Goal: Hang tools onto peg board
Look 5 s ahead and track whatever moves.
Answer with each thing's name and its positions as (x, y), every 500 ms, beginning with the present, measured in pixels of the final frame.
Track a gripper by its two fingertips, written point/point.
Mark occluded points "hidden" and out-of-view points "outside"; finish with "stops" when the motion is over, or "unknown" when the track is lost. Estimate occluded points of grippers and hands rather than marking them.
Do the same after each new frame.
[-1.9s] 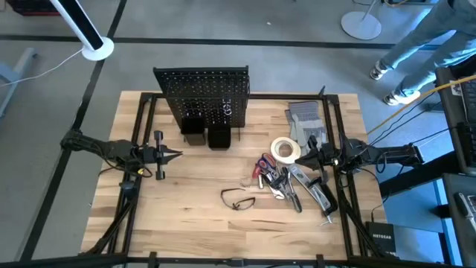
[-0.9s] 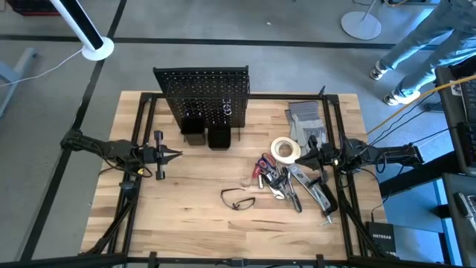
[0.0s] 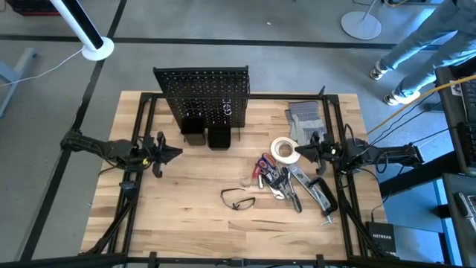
red and blue scissors: (269, 167) (269, 167) (269, 167) (269, 167) (269, 167) (269, 167) (268, 165) (268, 160) (264, 148) (258, 139) (250, 142)
robot's left gripper: (183, 151)/(183, 151) (182, 148)/(182, 148) (183, 151)/(183, 151) (185, 153)/(185, 153) (185, 153)/(185, 153) (185, 153)/(185, 153) (185, 153)/(185, 153) (185, 151)/(185, 152) (182, 144)/(182, 145) (198, 146)/(198, 146) (220, 152)/(221, 152)
robot's right gripper: (295, 149)/(295, 149) (284, 151)/(284, 151) (269, 160)/(269, 159) (266, 165)/(269, 158) (265, 165)/(268, 159) (263, 165)/(268, 159) (263, 161)/(266, 157) (262, 154)/(265, 150) (260, 140)/(262, 136) (254, 128)/(257, 123) (247, 135)/(249, 130)

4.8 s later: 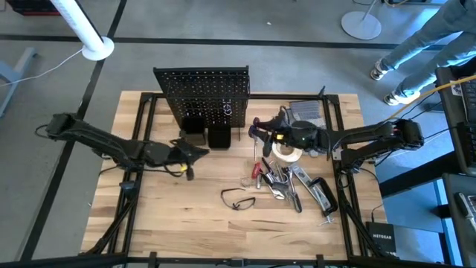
red and blue scissors: (254, 139) (245, 145) (243, 144) (241, 144) (238, 144) (236, 149) (233, 154) (230, 157) (222, 148) (214, 138) (203, 132)
robot's left gripper: (211, 151)/(211, 152) (231, 151)/(231, 151) (241, 149)/(244, 157) (243, 141)/(248, 148) (245, 148)/(245, 149) (238, 160)/(238, 161) (238, 165)/(238, 166) (238, 161)/(238, 166) (213, 150)/(213, 156) (194, 133)/(195, 140) (188, 126)/(189, 133)
robot's right gripper: (250, 130)/(253, 125) (243, 138)/(245, 134) (243, 137)/(245, 132) (240, 138)/(242, 133) (238, 141)/(240, 135) (253, 151)/(254, 138) (241, 162)/(239, 152) (240, 155)/(239, 152) (239, 148)/(239, 146) (218, 137)/(218, 135) (202, 125)/(202, 123)

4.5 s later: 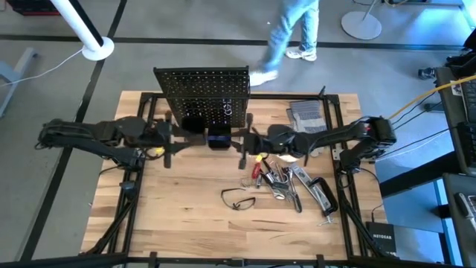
red and blue scissors: (214, 138) (203, 132) (193, 127) (193, 127) (196, 129) (194, 134) (191, 136) (188, 135) (185, 131) (185, 125) (182, 120)
robot's left gripper: (194, 133)/(195, 140) (188, 126)/(189, 133) (187, 128)/(188, 134) (187, 125)/(188, 133) (185, 122)/(187, 129) (190, 133)/(191, 140) (196, 136)/(196, 140) (187, 129)/(188, 130) (185, 124)/(186, 126) (188, 123)/(188, 124) (184, 119)/(185, 120)
robot's right gripper: (218, 137)/(218, 135) (202, 125)/(202, 123) (202, 128)/(202, 126) (202, 130)/(203, 127) (203, 130)/(204, 128) (203, 134)/(204, 132) (203, 136)/(203, 133) (215, 135)/(216, 130) (234, 145)/(235, 140) (233, 150)/(234, 146) (233, 156)/(234, 151)

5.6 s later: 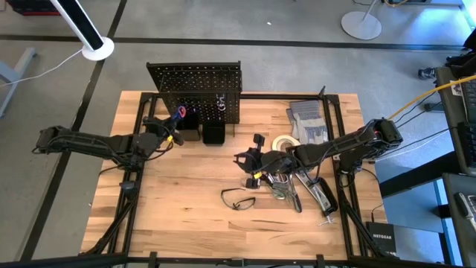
red and blue scissors: (177, 118) (186, 118) stops
robot's left gripper: (176, 116)/(178, 117) (177, 117)/(182, 120) (180, 118)/(185, 124) (197, 155)/(198, 163) (214, 171)/(215, 178) (224, 174)/(226, 181) stops
robot's right gripper: (233, 160)/(234, 156) (234, 161)/(235, 156) (235, 162)/(236, 158) (248, 177)/(248, 173) (260, 187)/(260, 183) (272, 183)/(274, 177) (281, 191)/(283, 181) (281, 191)/(283, 181) (279, 189)/(280, 183) (278, 189)/(279, 184) (270, 180)/(270, 175)

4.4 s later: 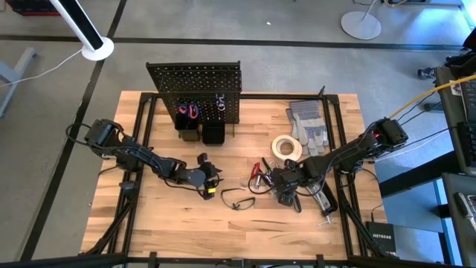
robot's left gripper: (222, 172)/(224, 179) (222, 173)/(223, 180) (222, 173)/(223, 180) (218, 174)/(219, 181) (210, 163)/(212, 170) stops
robot's right gripper: (278, 189)/(279, 183) (273, 184)/(273, 179) (250, 151)/(251, 145) (243, 144)/(244, 138) (218, 142)/(220, 137) (217, 134)/(219, 129) (216, 138)/(219, 131) (222, 148)/(224, 138) (260, 180)/(261, 169) (263, 182)/(268, 174) (264, 179)/(269, 172)

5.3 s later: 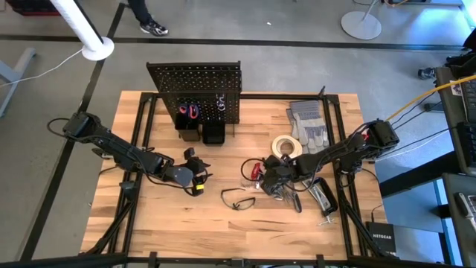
shiny chrome socket: hidden hidden hidden (228, 165) (225, 165) (225, 164) (222, 160) (217, 149) hidden hidden hidden
robot's left gripper: (211, 166)/(213, 174) (211, 166)/(213, 174) (216, 166)/(218, 173) (224, 166)/(225, 173) (231, 166)/(231, 173) (231, 168)/(231, 172) (230, 168)/(230, 171) (214, 146)/(216, 148) (214, 138)/(215, 140) stops
robot's right gripper: (264, 178)/(268, 173) (263, 177)/(266, 174) (246, 171)/(248, 166) (227, 167)/(228, 162) (224, 169)/(224, 163) (223, 166)/(223, 161) (224, 168)/(225, 159) (243, 173)/(243, 163) (249, 181)/(251, 172) stops

